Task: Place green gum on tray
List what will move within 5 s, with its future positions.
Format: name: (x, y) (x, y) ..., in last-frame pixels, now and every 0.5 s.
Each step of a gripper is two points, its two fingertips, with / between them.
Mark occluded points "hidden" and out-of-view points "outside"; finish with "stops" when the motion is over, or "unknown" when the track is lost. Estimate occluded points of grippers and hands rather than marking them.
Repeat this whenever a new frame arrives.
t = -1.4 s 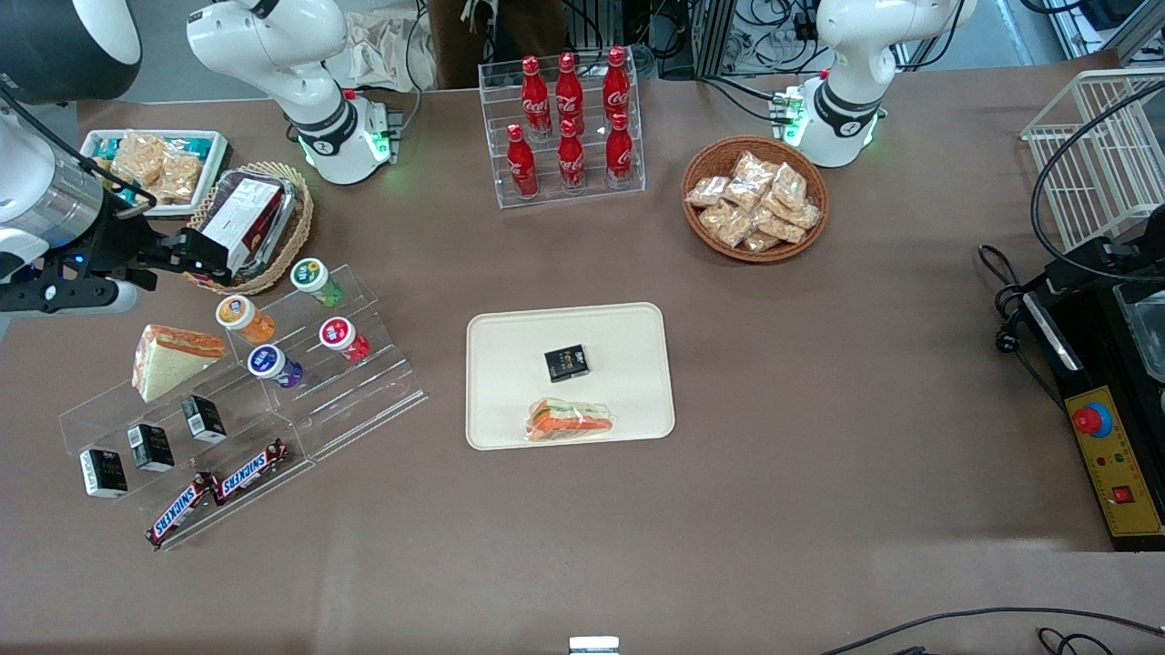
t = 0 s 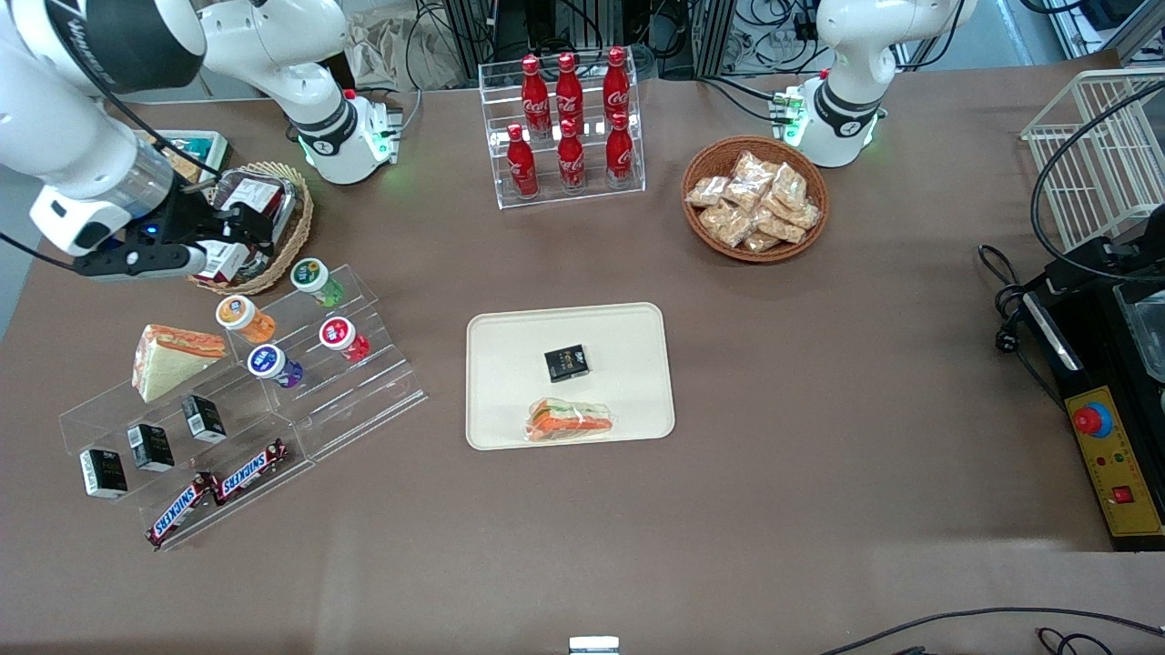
green gum bottle: (317, 280) (317, 280) (318, 281) (319, 283) (321, 284) (317, 282) (306, 265) (316, 223) (437, 239) (489, 290) (503, 313)
gripper: (208, 257)/(270, 251) (247, 266)/(303, 261) (268, 272)/(320, 269) (289, 274)/(339, 273) (300, 276)/(337, 275) (303, 276)/(334, 276) (282, 255)/(315, 254) (294, 210)/(332, 207) (421, 221)/(458, 226) (477, 278)/(509, 285) (492, 299)/(520, 307)

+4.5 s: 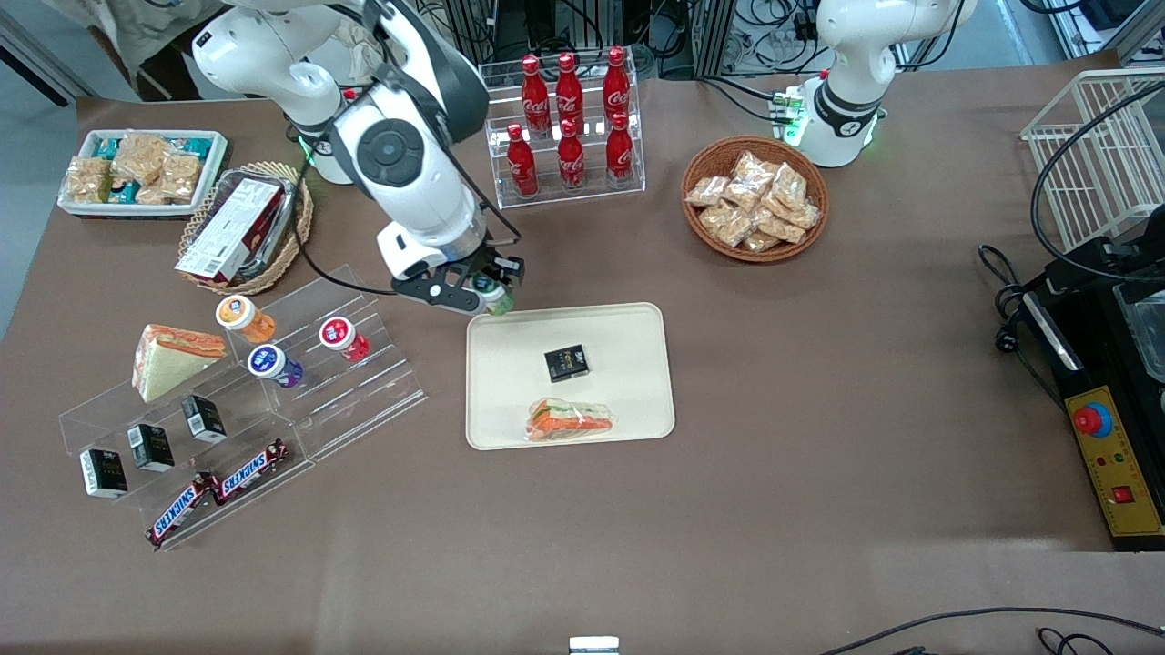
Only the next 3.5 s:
green gum bottle: (493, 295) (503, 315) (503, 329) (499, 329) stops
gripper: (480, 279)/(512, 287) (493, 301)/(520, 309) (492, 318)/(518, 327) (486, 319)/(512, 327) (478, 316)/(519, 328) (465, 277)/(514, 288) (383, 223)/(443, 218) (190, 244)/(257, 237)

